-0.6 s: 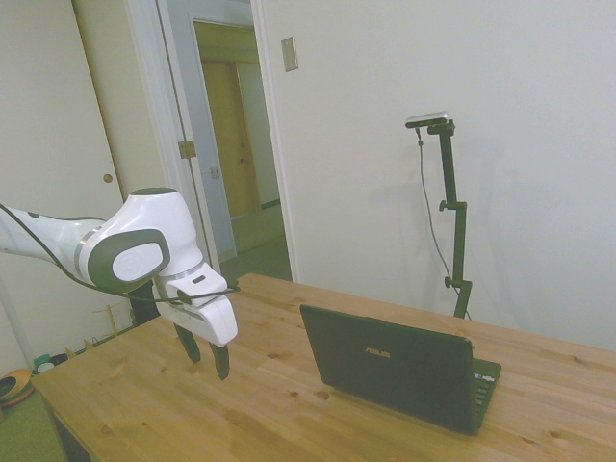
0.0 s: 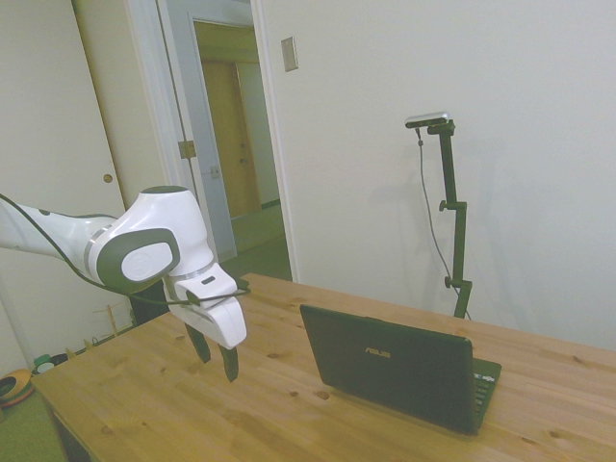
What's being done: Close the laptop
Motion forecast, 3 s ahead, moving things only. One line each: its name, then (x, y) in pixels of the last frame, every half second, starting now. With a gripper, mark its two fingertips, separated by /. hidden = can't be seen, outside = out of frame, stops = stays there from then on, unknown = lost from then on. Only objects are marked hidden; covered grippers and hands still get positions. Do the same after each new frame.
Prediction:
black ASUS laptop: (399, 370) (399, 370) (399, 370) (399, 370) (400, 369) (404, 361) (409, 356)
gripper: (230, 374)/(205, 358) (268, 412)/(246, 382) (316, 388)/(286, 362) (365, 366)/(330, 344) (371, 329)/(355, 322) (383, 313)/(380, 311) (402, 291)/(402, 291)

